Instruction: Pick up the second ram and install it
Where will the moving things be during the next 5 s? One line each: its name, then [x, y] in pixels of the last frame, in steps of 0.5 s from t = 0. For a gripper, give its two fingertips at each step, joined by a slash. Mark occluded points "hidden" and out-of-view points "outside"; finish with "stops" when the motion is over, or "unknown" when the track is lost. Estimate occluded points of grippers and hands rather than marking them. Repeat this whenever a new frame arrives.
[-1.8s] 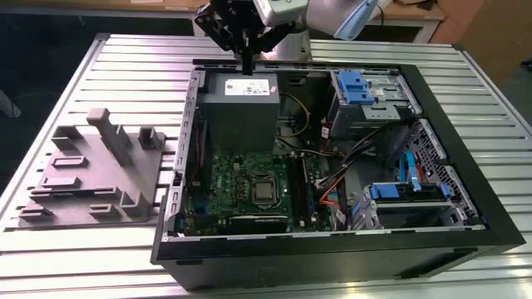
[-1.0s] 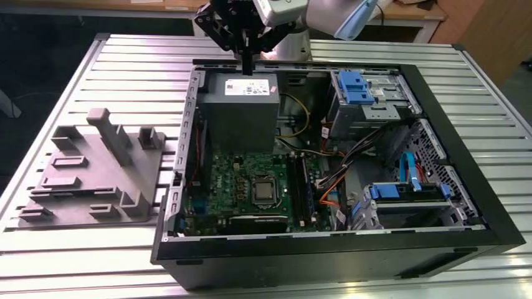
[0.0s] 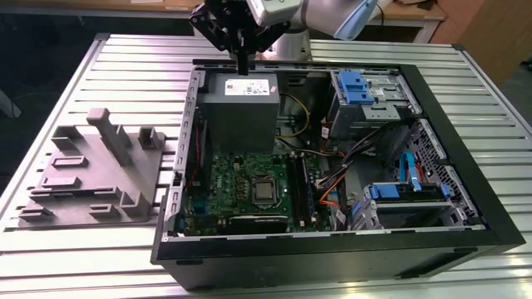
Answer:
gripper: [247, 76]/[247, 76] [242, 76]/[242, 76] [238, 76]/[238, 76] [233, 76]/[233, 76] [228, 76]/[228, 76] [223, 76]/[223, 76] [219, 76]/[218, 76] [213, 76]/[213, 76] [206, 76]/[206, 76] [200, 76]/[199, 76] [193, 76]/[193, 76]

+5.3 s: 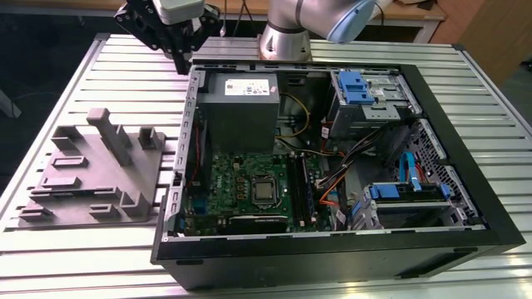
gripper: [188, 76]/[188, 76] [180, 76]/[180, 76] [171, 76]/[171, 76] [162, 76]/[162, 76] [153, 76]/[153, 76] [147, 76]/[147, 76] [140, 76]/[140, 76] [133, 76]/[133, 76] [126, 76]/[126, 76] [121, 77]/[121, 77] [119, 78]/[118, 78]

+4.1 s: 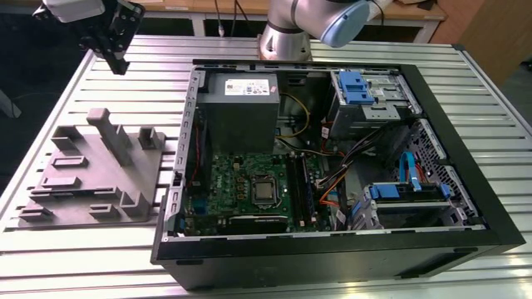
gripper: [125, 76]/[125, 76] [121, 77]/[121, 77] [119, 78]/[118, 78] [118, 78]/[118, 78] [116, 79]/[116, 79] [113, 81]/[113, 81] [110, 84]/[110, 84] [108, 87]/[108, 87] [106, 91]/[106, 91] [104, 94]/[103, 94] [101, 98]/[101, 98]

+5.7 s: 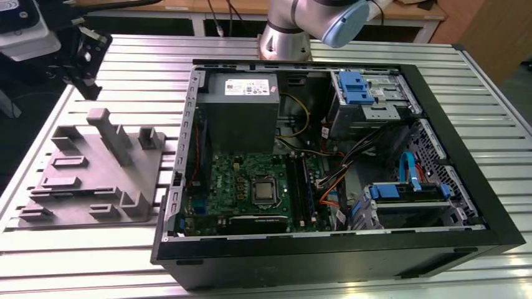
gripper: [97, 102]/[97, 102] [94, 104]/[94, 104] [91, 107]/[91, 107] [88, 110]/[88, 110] [85, 114]/[85, 114] [82, 117]/[82, 117] [80, 122]/[80, 122] [78, 127]/[77, 127] [74, 132]/[74, 132] [73, 136]/[73, 136] [72, 141]/[72, 141]

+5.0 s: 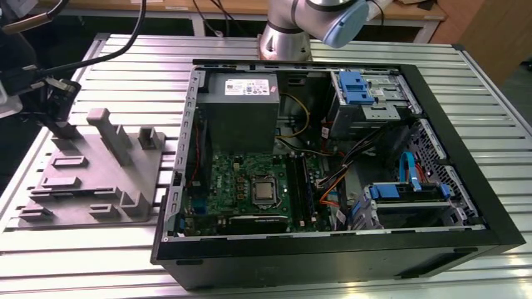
gripper: [72, 141]/[72, 141] [71, 145]/[71, 145] [70, 149]/[70, 149] [67, 152]/[67, 152] [65, 156]/[65, 156] [65, 159]/[64, 159] [65, 162]/[65, 162] stops

